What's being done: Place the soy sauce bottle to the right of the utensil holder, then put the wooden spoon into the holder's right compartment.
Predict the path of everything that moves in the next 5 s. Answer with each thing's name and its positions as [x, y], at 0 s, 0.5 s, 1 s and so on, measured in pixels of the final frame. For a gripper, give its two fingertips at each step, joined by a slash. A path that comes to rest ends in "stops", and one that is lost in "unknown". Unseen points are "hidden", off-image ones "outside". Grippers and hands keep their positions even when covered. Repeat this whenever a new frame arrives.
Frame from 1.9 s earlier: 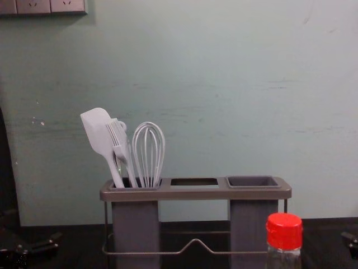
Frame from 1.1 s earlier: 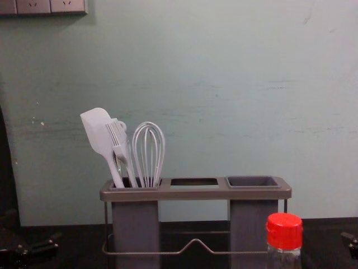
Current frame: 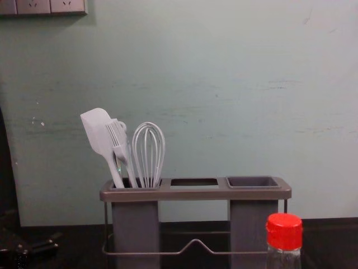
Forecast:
soy sauce bottle with red cap: [284, 247] [284, 247] [284, 247] [284, 247] [284, 247] [284, 247] [284, 247] [284, 247] [302, 244] [332, 239] hidden
robot's right gripper: outside outside outside outside [315, 262]/[324, 223] [278, 250]/[292, 215] [262, 246]/[279, 213] [263, 241]/[277, 216] [269, 232]/[275, 220] [301, 212]/[306, 200] outside

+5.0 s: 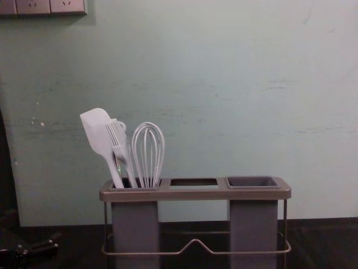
soy sauce bottle with red cap: hidden [354, 226] [335, 224] [328, 225] [325, 228] [325, 230] [324, 229] stops
robot's right gripper: outside [351, 179]/outside [323, 178]/[333, 170] [315, 178]/[325, 171] [312, 183]/[321, 176] [313, 185]/[323, 180] [309, 190]/[326, 180] [305, 193]/[332, 177] [314, 175]/[341, 159] [318, 164]/[342, 143] outside/[258, 241]

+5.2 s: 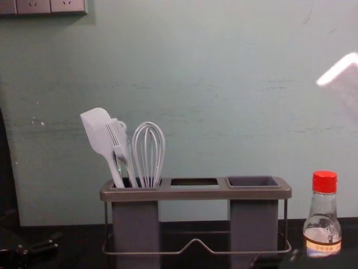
wooden spoon: hidden hidden hidden hidden hidden hidden hidden hidden hidden [176, 258] [203, 206]
robot's right gripper: outside outside outside outside outside outside outside outside outside outside/[176, 268] [172, 198]/[200, 163]

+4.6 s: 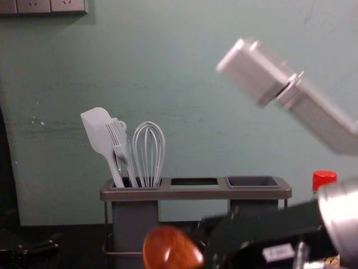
wooden spoon: [176, 258] [210, 193] [245, 129] [245, 110] [238, 103] [230, 95] [225, 110] [225, 126] [230, 140] [236, 154] [236, 159]
robot's right gripper: outside/[179, 250] [179, 173]/[207, 141] [199, 91]/[229, 67] [207, 51]/[236, 30] [200, 53]/[226, 32] [194, 66]/[219, 45] [190, 79]/[214, 58] [189, 94]/[213, 72] [197, 111]/[220, 89] [206, 127]/[229, 104] [207, 131]/[230, 108]

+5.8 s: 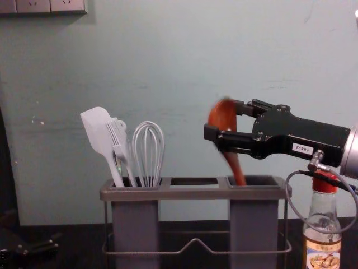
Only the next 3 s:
wooden spoon: [235, 164] [236, 184] stops
robot's right gripper: [207, 131]/[230, 107] [205, 133]/[232, 106] [207, 129]/[234, 101] [231, 110]/[263, 86] [312, 148]/[353, 130] [356, 211]/outside [353, 239]/outside

